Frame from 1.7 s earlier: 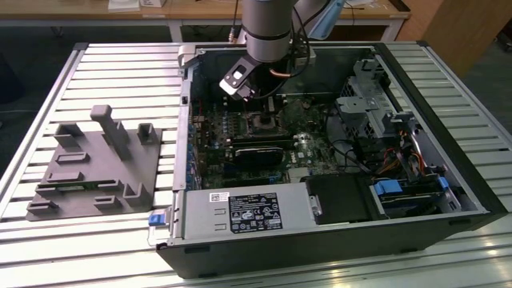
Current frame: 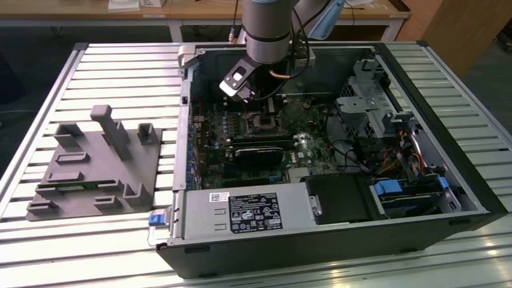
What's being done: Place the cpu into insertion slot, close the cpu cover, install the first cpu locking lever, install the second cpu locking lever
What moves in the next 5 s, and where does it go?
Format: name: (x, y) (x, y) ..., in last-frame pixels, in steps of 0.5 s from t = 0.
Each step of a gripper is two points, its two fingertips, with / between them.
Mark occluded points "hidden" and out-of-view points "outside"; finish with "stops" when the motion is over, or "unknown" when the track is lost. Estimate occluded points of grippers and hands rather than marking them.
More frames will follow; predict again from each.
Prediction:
gripper: (265, 126)/(265, 126) (265, 126)/(265, 126) (265, 126)/(265, 126) (266, 124)/(265, 124) (266, 122)/(266, 122) (266, 120)/(266, 120) (267, 118)/(267, 118) stops

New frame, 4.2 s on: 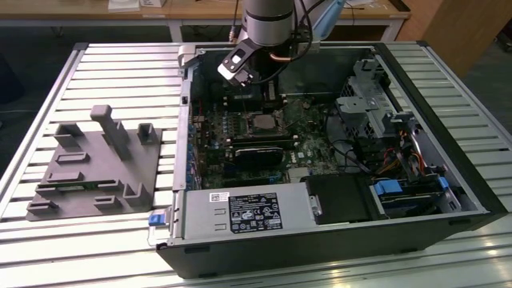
gripper: (268, 117)/(268, 117) (268, 116)/(268, 116) (268, 115)/(268, 115) (268, 113)/(268, 113) (268, 111)/(268, 110) (268, 109)/(268, 109) (269, 109)/(268, 109) (270, 109)/(270, 109) (272, 109)/(272, 109) (276, 109)/(276, 109) (282, 108)/(282, 108)

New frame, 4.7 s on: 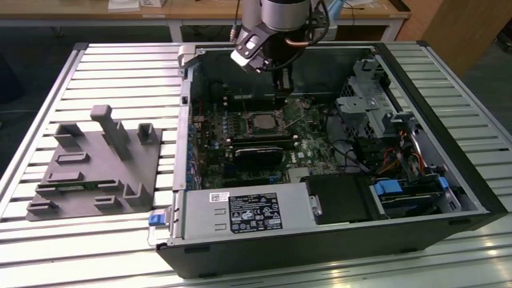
gripper: (279, 109)/(279, 108) (285, 108)/(285, 108) (292, 108)/(291, 108) (298, 108)/(298, 107) (304, 107)/(304, 107) (309, 107)/(309, 107) (311, 108)/(311, 107) (310, 110)/(310, 110) (309, 112)/(309, 112) stops

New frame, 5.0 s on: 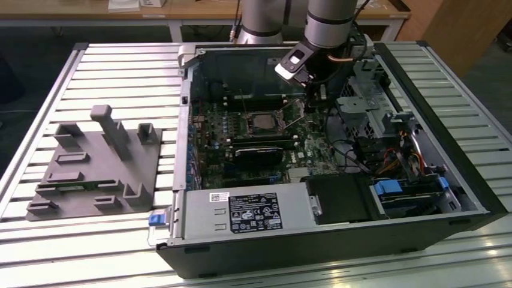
gripper: (307, 116)/(307, 116) (307, 116)/(306, 116) (306, 116)/(306, 116) (305, 116)/(305, 116) (305, 115)/(305, 115) (305, 115)/(305, 115) (304, 115)/(304, 115) (300, 115)/(300, 115) (299, 115)/(299, 115) (297, 115)/(297, 115) (292, 116)/(292, 116)

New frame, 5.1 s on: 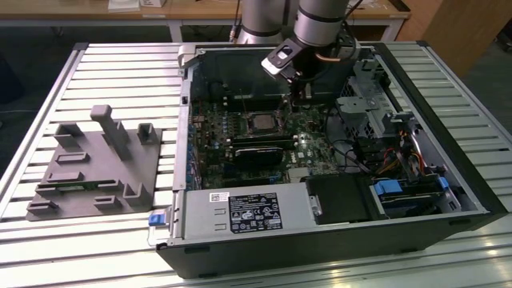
metal CPU socket cover: (285, 110) (280, 110) (276, 111) (273, 112) (271, 114) (267, 117) (265, 120) stops
gripper: (291, 116)/(291, 116) (284, 116)/(284, 116) (280, 116)/(280, 116) (277, 117)/(277, 117) (275, 117)/(275, 117) (270, 119)/(270, 119) stops

